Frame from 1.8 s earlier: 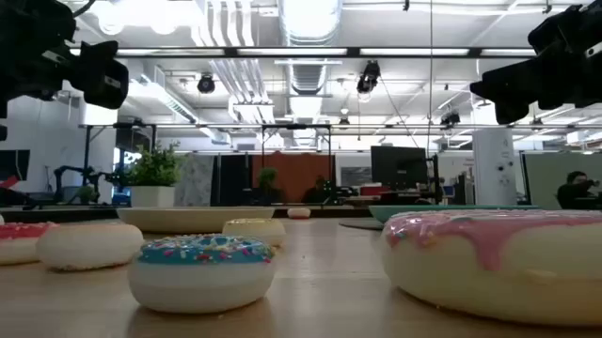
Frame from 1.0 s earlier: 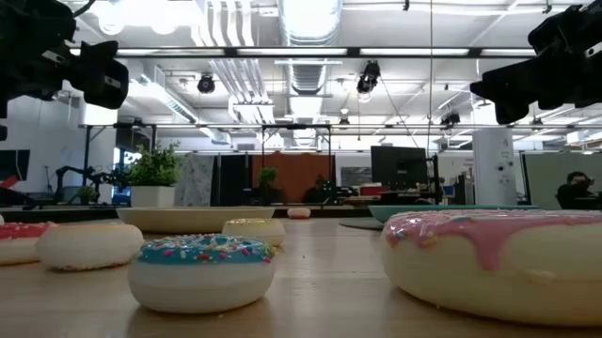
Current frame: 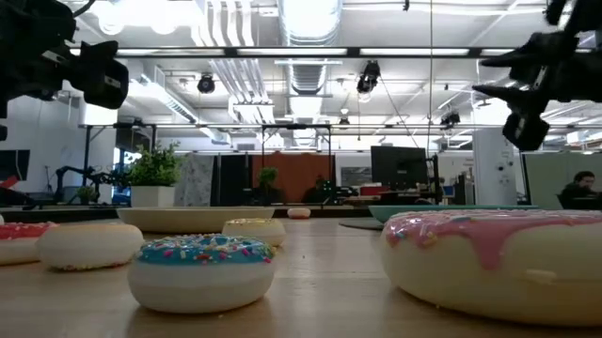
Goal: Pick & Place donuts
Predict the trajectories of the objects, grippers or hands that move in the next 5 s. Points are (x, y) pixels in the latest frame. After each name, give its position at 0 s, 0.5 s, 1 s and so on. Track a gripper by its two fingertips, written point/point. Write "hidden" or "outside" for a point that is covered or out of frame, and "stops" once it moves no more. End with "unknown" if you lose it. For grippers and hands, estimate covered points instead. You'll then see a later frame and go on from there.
chocolate-iced donut: hidden hidden hidden hidden hidden hidden (505, 133) (494, 167) (488, 197) (504, 207) (505, 207)
robot's right gripper: (476, 70)/(472, 89) (470, 47)/(466, 64) (587, 97)/(599, 115) outside outside outside (505, 142)/(507, 142) (493, 197)/(501, 198) (499, 202)/(516, 201) (500, 166)/(519, 163) (462, 129)/(445, 154)

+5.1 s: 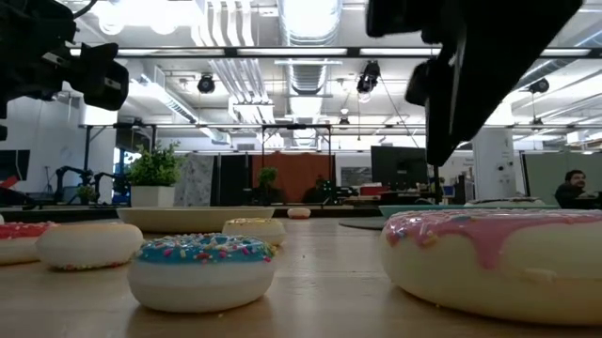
large pink-iced donut: (504, 265) (504, 265) (504, 265) (465, 96) (454, 140) (444, 185) (440, 204) stops
robot's left gripper: (110, 64)/(76, 46) (110, 64)/(76, 46) (110, 64)/(76, 46) (110, 64)/(76, 46) (110, 64)/(76, 46) (110, 64)/(76, 46) (110, 64)/(76, 46) (110, 64)/(76, 46) (110, 64)/(76, 46) (121, 13)/outside (153, 67)/(150, 41)
robot's right gripper: (460, 141)/(436, 164) (448, 208)/(421, 211) (480, 241)/(462, 238) (468, 94)/(469, 94) (464, 149)/(465, 149) (446, 199)/(450, 199) (442, 191)/(455, 190) (399, 132)/(402, 137) (354, 94)/(355, 102) (364, 87)/(371, 98) (371, 91)/(380, 101)

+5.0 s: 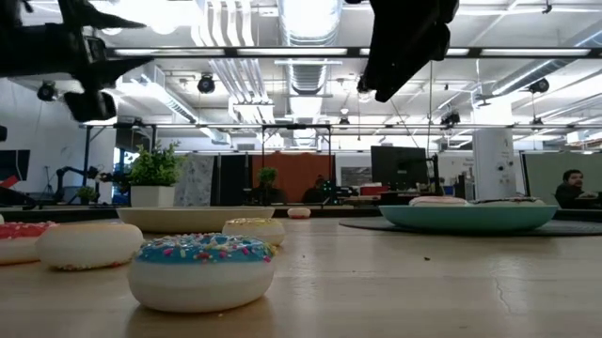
lilac donut with dark drizzle: hidden hidden hidden hidden hidden (45, 152) (262, 138) (394, 173) (424, 197) stops
robot's left gripper: (153, 67)/(150, 41) (52, 138)/(55, 115) outside outside outside outside (273, 131)/(273, 131) (397, 171)/(397, 171) (407, 206)/(412, 204) (414, 194)/(428, 186) (401, 198)/(417, 192)
robot's right gripper: (371, 91)/(380, 101) (397, 104)/(400, 108) (415, 125)/(416, 124) (413, 123)/(414, 121) (413, 91)/(417, 92) (432, 49)/(439, 53) (436, 43)/(444, 46) outside outside/(457, 3) (456, 8)/(466, 12) (454, 16)/(462, 19)

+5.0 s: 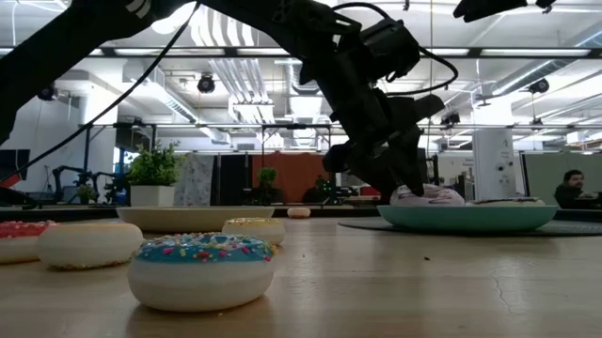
robot's left gripper: (401, 198)/(417, 192) (395, 194)/(417, 187) (347, 147)/(365, 144) (312, 74)/(325, 60) (212, 104)/(225, 90) (191, 113)/(202, 100) (193, 114)/(205, 103) stops
robot's right gripper: (454, 16)/(462, 19) (454, 16)/(462, 18) (457, 25)/(464, 27) (438, 48)/(443, 56) (323, 94)/(328, 99) (297, 147)/(301, 148) (295, 190)/(297, 188) (296, 207)/(297, 206) (298, 207)/(300, 205) (292, 190)/(297, 192) (288, 194)/(296, 197)

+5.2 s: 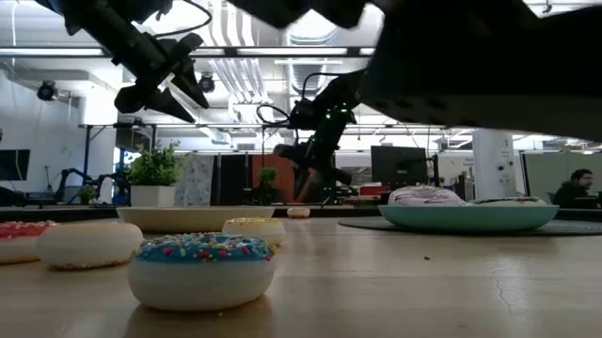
small red-iced donut: (299, 213) (299, 213) (307, 213) (320, 213) (330, 213) (330, 213) (330, 213) (328, 212) (320, 198) (289, 132) (263, 69)
robot's left gripper: (194, 117)/(206, 106) (194, 117)/(206, 106) (194, 117)/(206, 106) (193, 117)/(206, 106) (194, 117)/(206, 106) (194, 117)/(206, 106) (194, 117)/(206, 106) (193, 117)/(206, 106) (193, 117)/(206, 106) (192, 119)/(204, 108) (223, 77)/(221, 60)
robot's right gripper: (294, 199)/(301, 202) (304, 208)/(312, 211) (283, 188)/(290, 193) (298, 209)/(305, 212) (320, 184)/(327, 185) (327, 198)/(329, 197) (332, 211)/(331, 210) (331, 218)/(331, 216) (324, 213)/(324, 213) (288, 123)/(288, 123) (267, 46)/(267, 46)

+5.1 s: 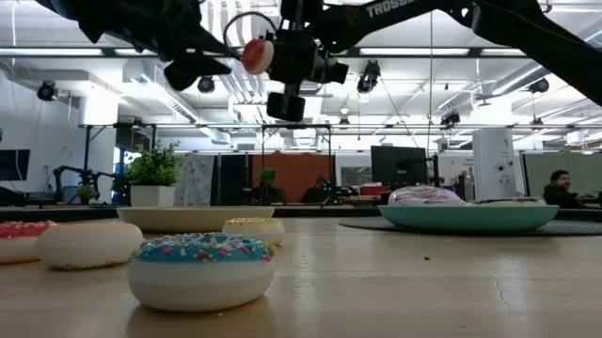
small red-iced donut: (258, 56) (255, 55) (252, 54) (249, 53) (215, 100) (180, 146) (154, 186) (165, 196) (171, 202) hidden hidden
robot's left gripper: (228, 68)/(226, 51) (232, 50)/(223, 33) (248, 66)/(240, 49) (249, 58)/(242, 38) (247, 53)/(245, 48) (223, 93)/(223, 92) (149, 194)/(149, 194) (152, 202)/(155, 196) (153, 192)/(158, 186) (172, 121)/(174, 113) (167, 95)/(168, 85)
robot's right gripper: (262, 44)/(262, 44) (253, 47)/(253, 47) (253, 45)/(253, 45) (254, 42)/(254, 42) (254, 42)/(254, 42) (259, 74)/(263, 91) (283, 98)/(292, 114) (285, 100)/(294, 115) (285, 101)/(294, 116) (305, 116)/(306, 129) (287, 174)/(285, 178)

